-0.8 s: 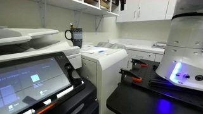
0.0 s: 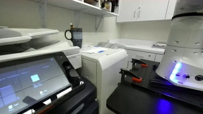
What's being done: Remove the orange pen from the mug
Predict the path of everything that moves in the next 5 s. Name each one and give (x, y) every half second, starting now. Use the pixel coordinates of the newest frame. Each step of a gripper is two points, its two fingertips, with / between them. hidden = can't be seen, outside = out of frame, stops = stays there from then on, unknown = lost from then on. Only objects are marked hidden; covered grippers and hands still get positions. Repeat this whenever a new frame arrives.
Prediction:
gripper: (111, 12)/(103, 8) (96, 20)/(84, 18) (92, 20)/(81, 18) (90, 22)/(81, 21) (82, 23)/(77, 23) (77, 23)/(74, 23) (78, 24)/(76, 24) (78, 27)/(76, 27) (77, 28)/(76, 28) (76, 30)/(74, 30) (74, 30)/(73, 30)

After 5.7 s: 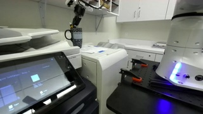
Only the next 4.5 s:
orange pen: (74, 35) (73, 24) (74, 14) (85, 12) (98, 21) (101, 35) (98, 42) (97, 50) stops
gripper: (74, 30)/(73, 30) (72, 20)/(71, 20) (72, 9)/(71, 8) (85, 4)/(83, 4) (100, 15)/(97, 15) (101, 33)/(98, 33) (98, 40)/(96, 39) (96, 42)/(90, 40) (95, 32)/(84, 30) (104, 9)/(92, 8)

